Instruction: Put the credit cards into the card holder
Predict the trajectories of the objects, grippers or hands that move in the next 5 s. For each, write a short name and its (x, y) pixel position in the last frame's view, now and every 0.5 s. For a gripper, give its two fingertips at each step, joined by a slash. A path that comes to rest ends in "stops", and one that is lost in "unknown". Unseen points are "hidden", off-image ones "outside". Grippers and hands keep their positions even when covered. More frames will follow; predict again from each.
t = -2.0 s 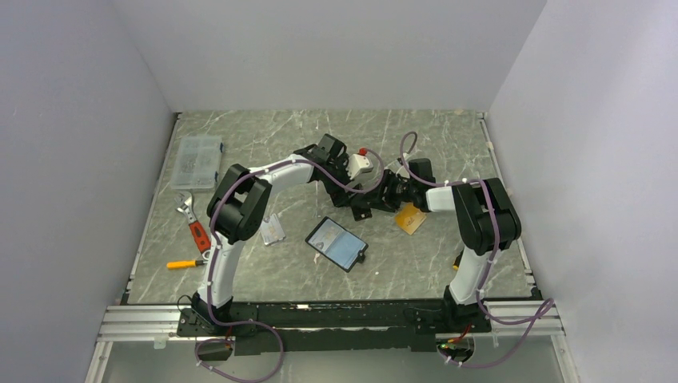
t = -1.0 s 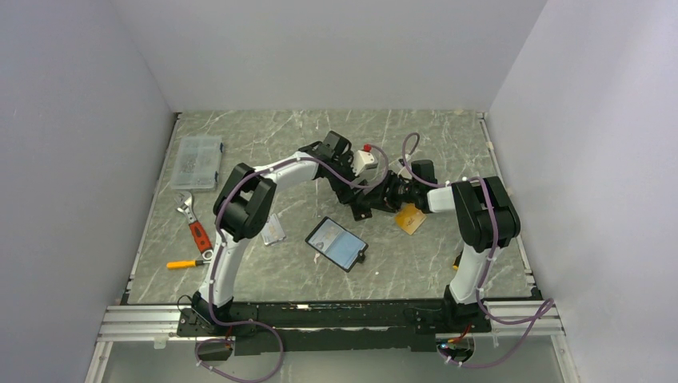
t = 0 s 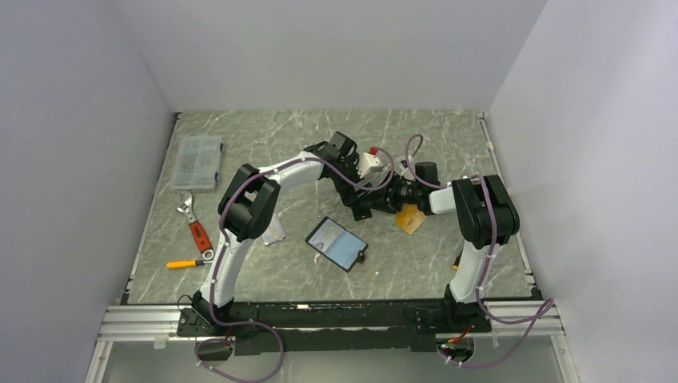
robot's right gripper: (365, 200)/(370, 206) (365, 200)/(371, 206) (365, 200)/(371, 206) (366, 200)/(372, 207) (368, 201)/(372, 207) (369, 203)/(372, 208) (369, 205)/(372, 210) (372, 210)/(374, 212) (376, 209)/(376, 209) (371, 203)/(371, 203) (369, 190)/(369, 191)

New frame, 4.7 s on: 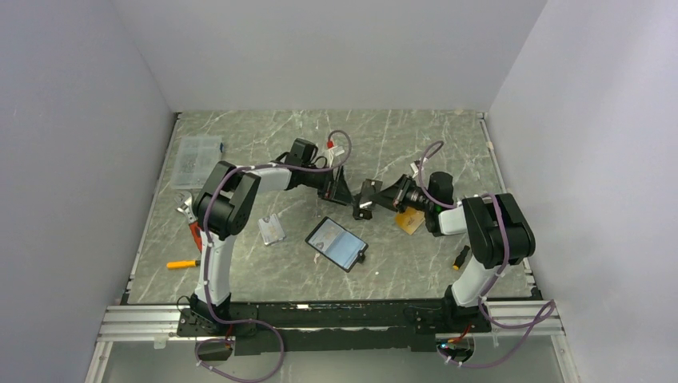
black credit card: (370, 194) (368, 192) (366, 190) (364, 191) (362, 191) (361, 192) (362, 191) (362, 186) (362, 184) (363, 180) (368, 179)
robot's left gripper: (347, 203)/(356, 203) (357, 187)/(359, 187) (357, 181)/(357, 180) (357, 181)/(357, 180) (357, 182)/(358, 181) (357, 185)/(357, 184) (352, 183)/(353, 182) (355, 195)/(355, 193) (357, 196)/(357, 194) (358, 197)/(358, 197) (358, 202)/(358, 202)

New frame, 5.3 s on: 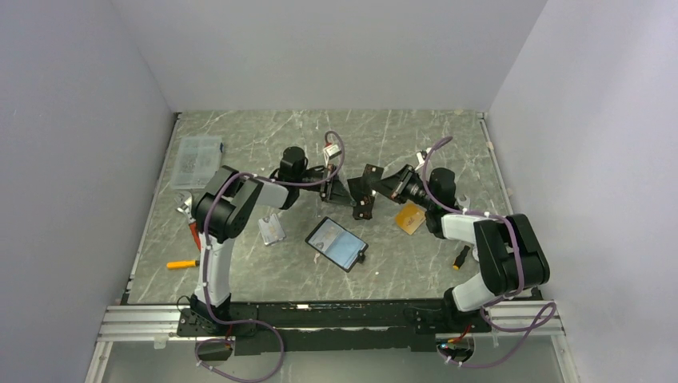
black credit card: (371, 178) (382, 186) (389, 194) (381, 199) (367, 195) (356, 191) (356, 191) (355, 191) (353, 195) (349, 215) (347, 256)
black credit card: (359, 190) (361, 191) (365, 206) stops
robot's left gripper: (356, 204)/(356, 204) (361, 196)/(361, 196) (358, 216)/(362, 217) (346, 202)/(360, 207) (348, 193)/(353, 197) (349, 192)/(350, 192) (349, 188)/(349, 188) (349, 194)/(349, 194) (347, 192)/(347, 192) (334, 191)/(340, 194) (303, 215)/(316, 217)
robot's right gripper: (371, 183)/(372, 184) (381, 192)/(381, 192) (389, 199)/(389, 200) (385, 206)/(385, 206) (362, 198)/(362, 198) (357, 195)/(357, 195) (353, 190)/(354, 190) (353, 184)/(353, 184) (356, 187)/(356, 188) (345, 216)/(345, 216) (345, 255)/(346, 255)

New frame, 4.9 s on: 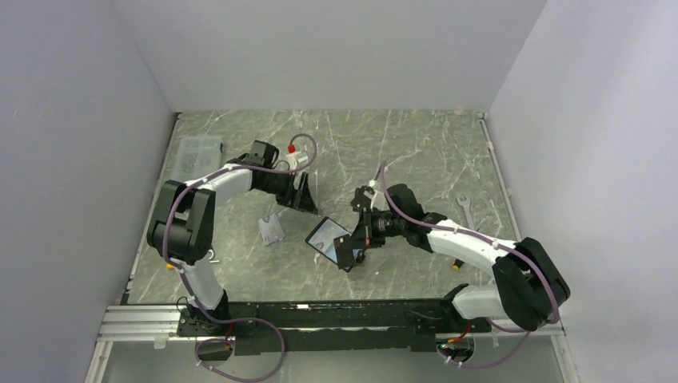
black credit card: (344, 251) (355, 270) (360, 273) (363, 274) (362, 274) (360, 272) (358, 271) (360, 275) (356, 271) (351, 260) (346, 250)
robot's left gripper: (306, 209)/(317, 211) (306, 221)/(320, 225) (313, 223)/(326, 226) (314, 223)/(326, 226) (315, 223)/(327, 227) (315, 223)/(327, 227) (315, 223)/(327, 227) (316, 224)/(327, 228) (316, 225)/(327, 228) (317, 227)/(327, 230) (314, 226)/(323, 226)
robot's right gripper: (345, 246)/(345, 246) (355, 268)/(356, 268) (364, 267)/(364, 267) (363, 266)/(363, 266) (364, 270)/(364, 270) (362, 267)/(362, 267) (359, 264)/(359, 264) (360, 269)/(361, 269) (357, 265)/(357, 265) (350, 248)/(350, 248) (347, 246)/(347, 246)

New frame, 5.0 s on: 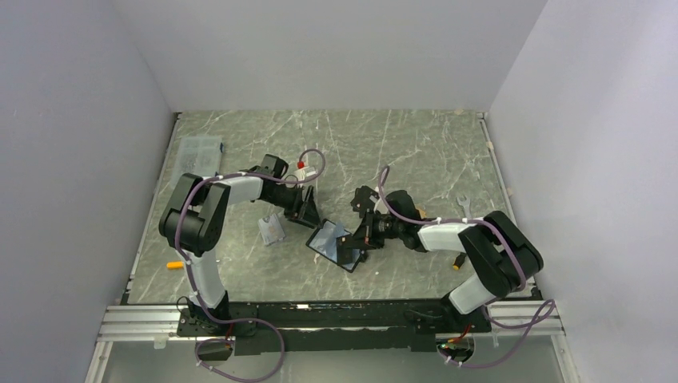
robot's left gripper: (314, 226)/(323, 226) (312, 229)/(323, 228) (317, 230)/(329, 232) (319, 232)/(329, 233) (322, 240)/(328, 238) (325, 238)/(326, 237) (322, 242)/(327, 240) (316, 236)/(323, 234) (317, 234)/(319, 234) (317, 235)/(319, 235) (317, 241)/(320, 240)

